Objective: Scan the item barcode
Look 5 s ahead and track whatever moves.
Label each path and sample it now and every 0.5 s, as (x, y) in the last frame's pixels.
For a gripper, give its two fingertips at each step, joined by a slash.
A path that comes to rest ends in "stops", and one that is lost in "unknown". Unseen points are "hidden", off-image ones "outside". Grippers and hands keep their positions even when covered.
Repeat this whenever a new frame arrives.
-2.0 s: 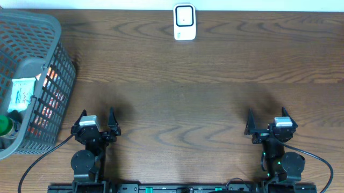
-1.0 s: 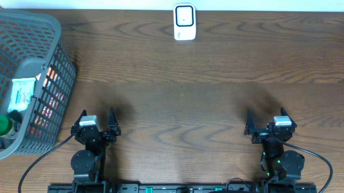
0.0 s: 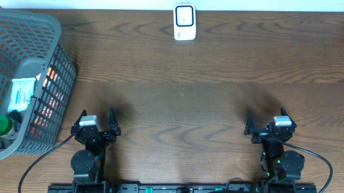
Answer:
robot's left gripper: (86, 111)/(111, 109) (86, 111)/(111, 109) (86, 111)/(111, 109) (86, 111)/(111, 109) (86, 111)/(111, 108) (99, 109)/(123, 111) (97, 90)/(123, 92) (103, 81)/(126, 80) (8, 46)/(29, 26) outside outside

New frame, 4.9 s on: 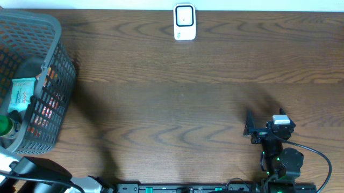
green-lidded jar: (7, 127) (7, 127) (7, 127) (6, 125) (7, 125) hidden (98, 23) (153, 69) (161, 83) (173, 92) (174, 92)
robot's left gripper: outside outside outside outside/(10, 115) outside/(12, 117) outside (70, 24)/(86, 16) (140, 64)/(158, 62) (152, 82)/(167, 75) (164, 93)/(179, 87) (158, 85)/(181, 81)

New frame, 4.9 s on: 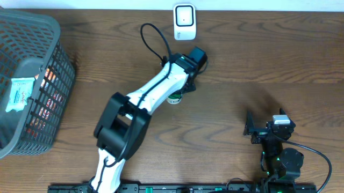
small orange packet: (46, 78) hidden (46, 78) (46, 78) (46, 79) (46, 79) (46, 79) (76, 74) (128, 64) (179, 54) (187, 77)
robot's left gripper: (160, 91)/(182, 87) (63, 30)/(96, 14) outside/(19, 52) (26, 81)/(47, 67) (43, 86)/(62, 73) (41, 86)/(61, 72) (42, 83)/(58, 73) (34, 80)/(49, 70) (19, 33)/(39, 21) (163, 54)/(182, 56) (205, 90)/(221, 97)

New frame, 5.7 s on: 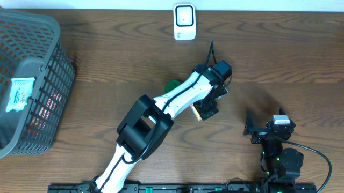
small orange packet: (199, 110) (200, 109) (200, 109) hidden hidden hidden hidden hidden (184, 99) stops
robot's left gripper: (194, 97)/(205, 116) (203, 89)/(216, 109) (216, 99)/(217, 100) (210, 111)/(211, 111) (196, 117)/(197, 117) (185, 101)/(186, 101) (165, 68)/(189, 74) outside/(2, 44) outside (10, 107)/(21, 87) (18, 118)/(26, 96)

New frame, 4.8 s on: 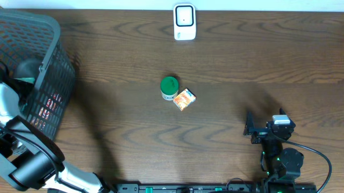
light teal wipes pack: (20, 94) (20, 94) (20, 93) (23, 87) (27, 82) (30, 80) (30, 80) (30, 81) (29, 83) (29, 84) hidden
robot's left gripper: (14, 115)/(24, 93) (21, 118)/(30, 95) (18, 109)/(24, 92) (26, 96)/(27, 95) outside (1, 91)/(10, 68) outside/(9, 69) (10, 89)/(35, 74) (22, 95)/(43, 80) (28, 92)/(39, 84) outside/(3, 75)

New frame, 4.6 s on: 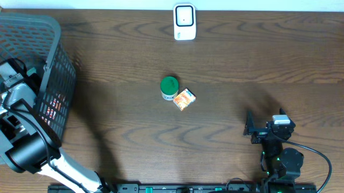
light teal wipes pack: (28, 84) hidden (95, 59) (181, 91) (207, 103) (219, 113) (221, 115) stops
robot's left gripper: (29, 92)/(39, 85) outside (100, 68)/(109, 62) (177, 94)/(186, 89) (202, 103)/(210, 98) (202, 100)/(211, 94) (193, 84)/(211, 81) (80, 34)/(113, 19) outside outside (32, 115)/(25, 90)

